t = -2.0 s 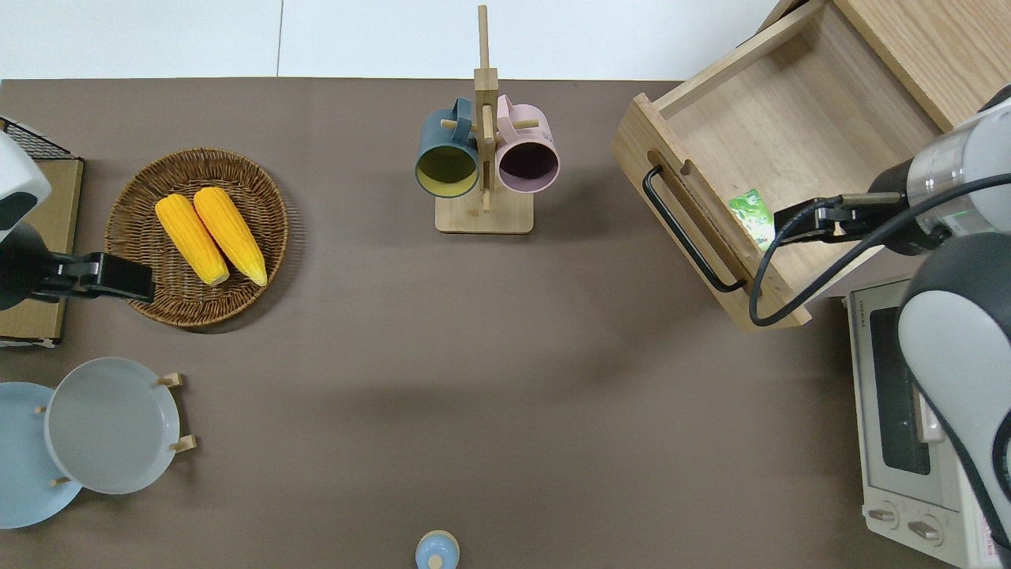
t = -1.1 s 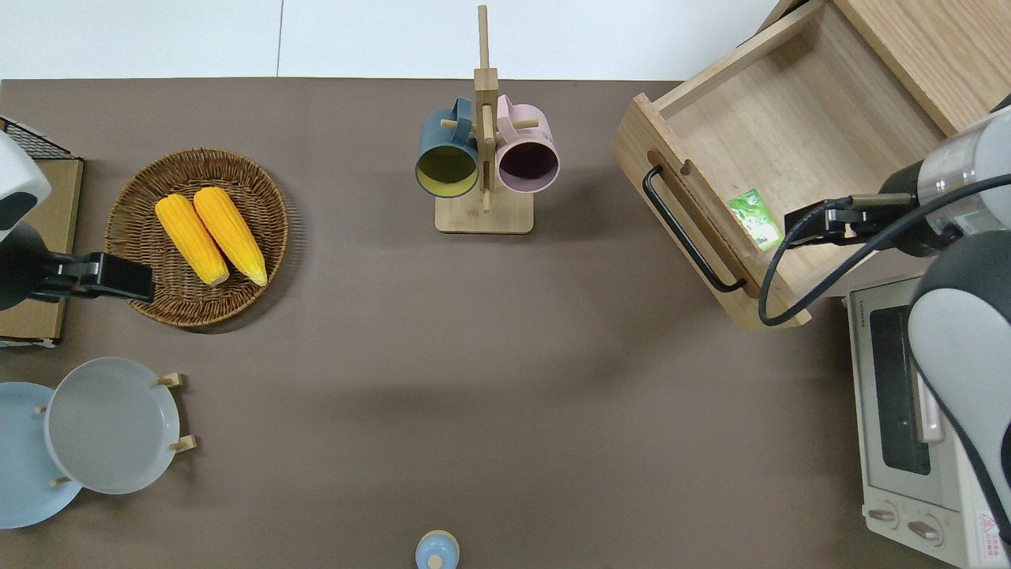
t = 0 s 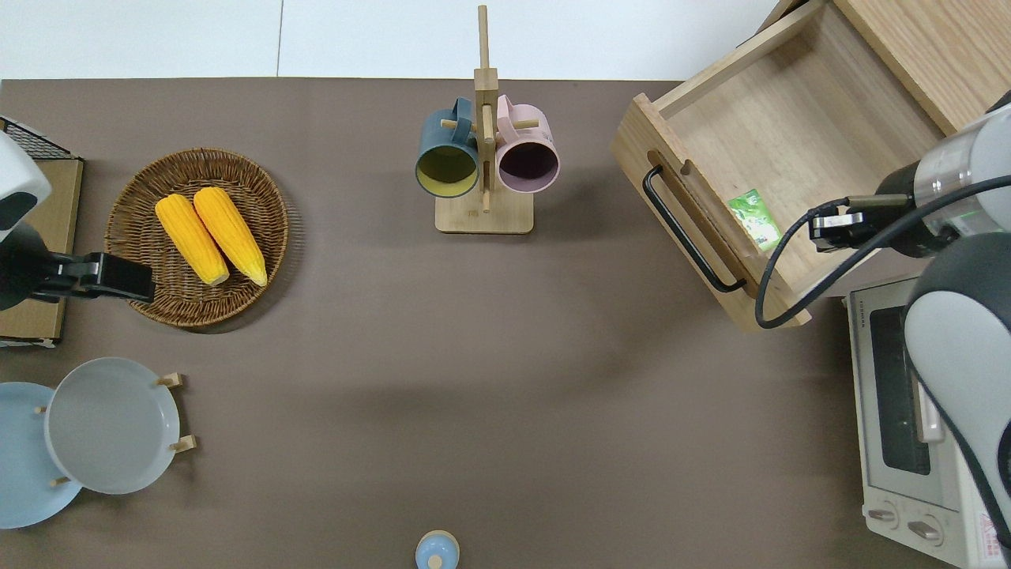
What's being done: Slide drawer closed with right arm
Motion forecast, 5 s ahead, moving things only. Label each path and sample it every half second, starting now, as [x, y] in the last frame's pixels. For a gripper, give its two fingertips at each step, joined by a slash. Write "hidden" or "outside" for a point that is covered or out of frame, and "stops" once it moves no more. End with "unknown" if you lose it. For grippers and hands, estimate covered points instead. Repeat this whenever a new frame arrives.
wooden drawer with black handle: [795, 164] [795, 164] [795, 164] [795, 164] [795, 164] [795, 164] [795, 164] [795, 164] [795, 164] [798, 163] [821, 148]
right gripper: [810, 221]/[812, 247] [822, 235]/[824, 258] [827, 242]/[829, 267] [778, 249]/[779, 274] [724, 250]/[728, 272] [698, 244]/[707, 264] [680, 238]/[693, 255] [684, 229]/[696, 246] [688, 222]/[701, 240] [695, 215]/[707, 233] [719, 200]/[731, 217]

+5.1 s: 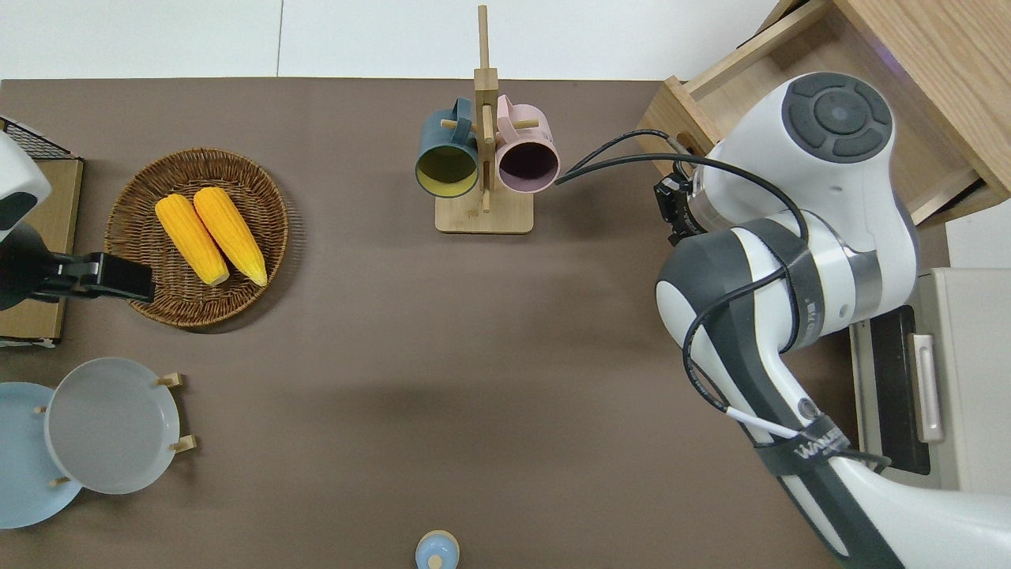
wooden drawer with black handle: [825, 145] [853, 126] [885, 105] [915, 85] [940, 68] [958, 56] stops
right gripper: [722, 198]/[735, 215] [751, 177]/[763, 195] [784, 156]/[797, 173] [816, 136]/[828, 153] [842, 120]/[854, 137] [859, 108]/[871, 126] [862, 106]/[875, 123] [860, 107]/[873, 124] [828, 126]/[840, 144] [784, 173]/[794, 194] [765, 213]/[770, 237]

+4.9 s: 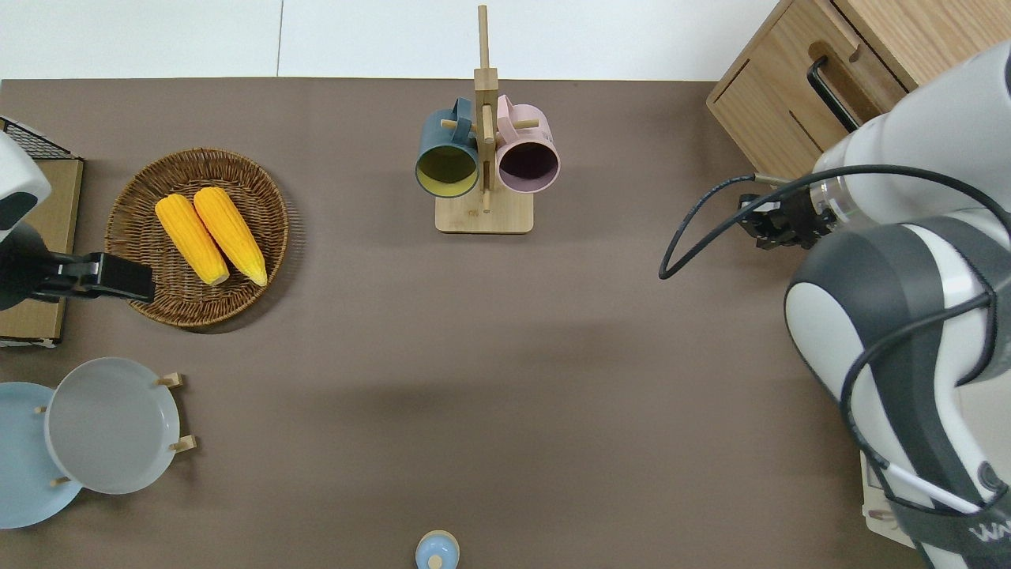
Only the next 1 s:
right gripper: [766, 212]/[771, 236] [760, 223]/[761, 248] [757, 224]/[758, 251]

